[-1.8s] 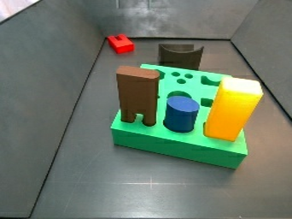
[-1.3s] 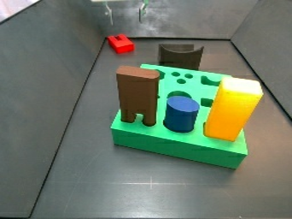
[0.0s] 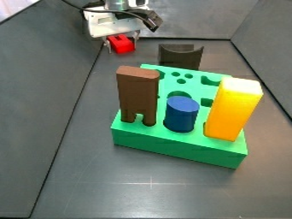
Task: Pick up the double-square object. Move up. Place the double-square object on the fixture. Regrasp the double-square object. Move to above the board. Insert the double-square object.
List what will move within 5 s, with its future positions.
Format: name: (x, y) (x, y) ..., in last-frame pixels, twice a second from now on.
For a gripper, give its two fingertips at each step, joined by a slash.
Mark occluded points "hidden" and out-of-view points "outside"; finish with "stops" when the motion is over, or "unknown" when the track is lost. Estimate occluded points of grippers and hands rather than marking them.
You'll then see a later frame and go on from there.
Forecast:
red double-square block: (121, 43) (121, 44) (122, 45) (122, 36) (122, 27) (122, 14) (122, 1) (128, 0) (137, 0) (152, 0) (165, 0)
gripper: (134, 48)/(112, 52) (129, 50)/(119, 52) (129, 50)/(119, 52) (130, 45)/(120, 47) (130, 31)/(119, 33) (129, 17)/(118, 19) outside/(116, 2) outside (147, 1)/(133, 0) (161, 2)/(146, 1) (174, 5)/(159, 6)

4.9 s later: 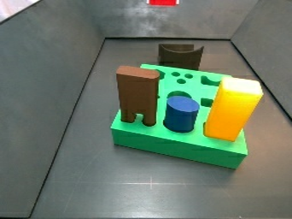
red double-square block: (163, 0) (174, 3) (182, 8) (181, 23) (180, 43) (181, 48) (181, 51) stops
gripper: (171, 5)/(157, 5) (184, 6)/(170, 7) (194, 6)/(180, 7) (191, 23)/(178, 23) (189, 46)/(177, 46) (189, 47)/(177, 47) (199, 42)/(171, 41) (205, 19)/(174, 19) (210, 2)/outside stops

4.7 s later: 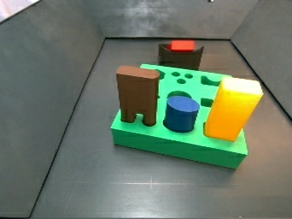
red double-square block: (181, 51) (181, 51) (181, 51) (181, 51) (181, 51) (181, 51) (180, 51) (180, 51) (180, 51) (179, 46) (181, 21)
gripper: (210, 2)/outside (208, 2)/outside outside outside outside (199, 8)/(168, 6) (194, 30)/(166, 30) (192, 46)/(166, 47) (193, 46)/(166, 47) (186, 41)/(174, 41) (188, 17)/(176, 17)

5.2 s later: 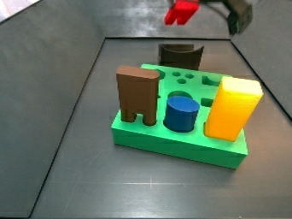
red double-square block: (182, 11) (179, 0) hidden hidden hidden (148, 0) (150, 0) (171, 2) (188, 10) (206, 18) (216, 37)
gripper: (189, 8)/(177, 8) outside outside outside outside outside outside outside outside (221, 3)/(195, 2) (228, 27)/(204, 25)

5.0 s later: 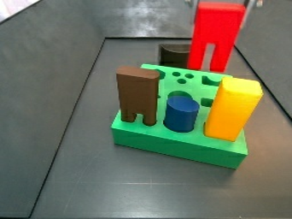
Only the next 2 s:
red double-square block: (216, 37) (221, 63) (228, 80) (229, 84) (226, 91)
gripper: (228, 27)/(204, 25) (233, 57)/(211, 55) (240, 73)/(218, 69) (242, 74)/(221, 72) (237, 87)/(217, 85)

